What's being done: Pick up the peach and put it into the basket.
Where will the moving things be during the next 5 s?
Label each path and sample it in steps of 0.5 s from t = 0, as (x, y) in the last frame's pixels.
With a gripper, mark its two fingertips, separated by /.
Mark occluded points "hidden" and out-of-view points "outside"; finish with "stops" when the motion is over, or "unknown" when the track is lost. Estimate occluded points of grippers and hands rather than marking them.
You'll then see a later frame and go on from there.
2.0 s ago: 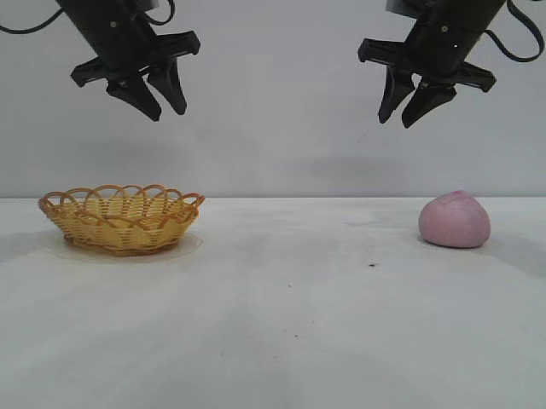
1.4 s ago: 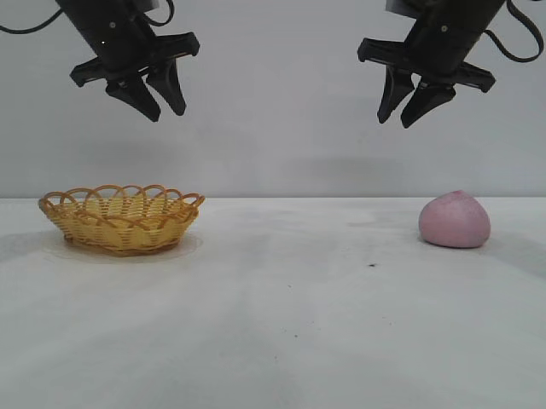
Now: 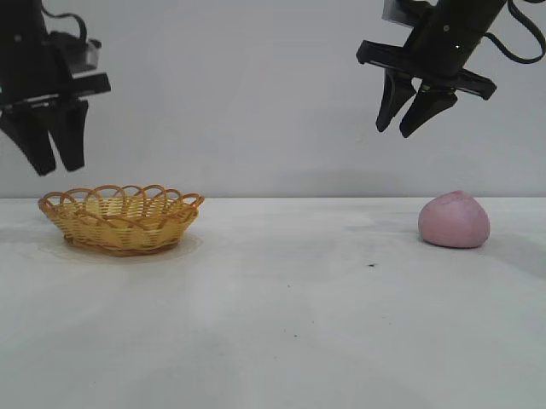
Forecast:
yellow wicker basket: (122, 220) (122, 220) (122, 220) (124, 220) (131, 219) (155, 208) (195, 208) (239, 212) (248, 212) (256, 217) (253, 221)
robot's left gripper: (55, 191)/(74, 189) (54, 211)/(73, 209) (60, 209)/(75, 208) (66, 225)/(71, 224) (83, 222)/(83, 222) (110, 196)/(110, 196) (177, 193)/(177, 193) (184, 209)/(184, 209) (190, 217)/(190, 217) (185, 224)/(190, 221) (165, 230)/(183, 222)

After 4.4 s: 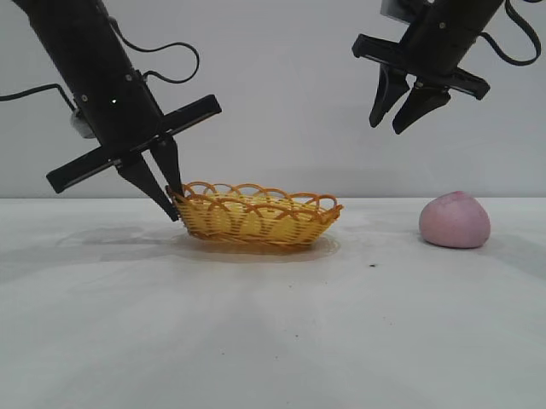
robot's left gripper: (186, 222)/(192, 219) (170, 232)/(185, 225) (146, 193)/(166, 187) (60, 160)/(79, 159) outside outside stops
robot's right gripper: (371, 131)/(385, 135) (371, 131)/(385, 135) (371, 131)/(385, 136) (371, 133)/(385, 138) (371, 133)/(385, 138) (370, 137)/(385, 142) (366, 137)/(381, 142) (366, 138)/(380, 143) (383, 116)/(397, 120) (424, 139)/(440, 141) (432, 196)/(448, 198)

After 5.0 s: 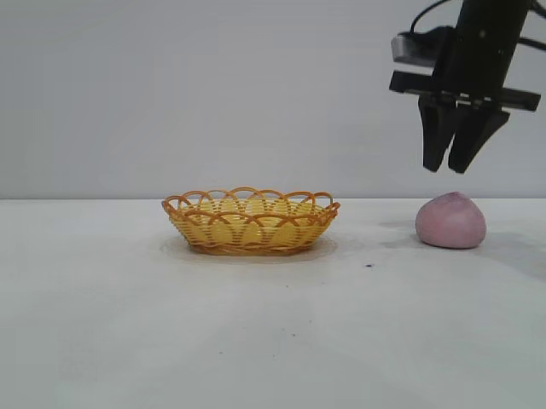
pink peach: (454, 221) (455, 225) (419, 202) (371, 194) (321, 189) (270, 185) (253, 194) (249, 207) stops
robot's right gripper: (432, 196)/(448, 198) (449, 216)/(449, 216) (388, 151)/(388, 151) (293, 121)/(293, 121) (261, 144)/(261, 144) (252, 174)/(252, 174) (239, 172)/(259, 176) (336, 131)/(356, 135) outside outside outside

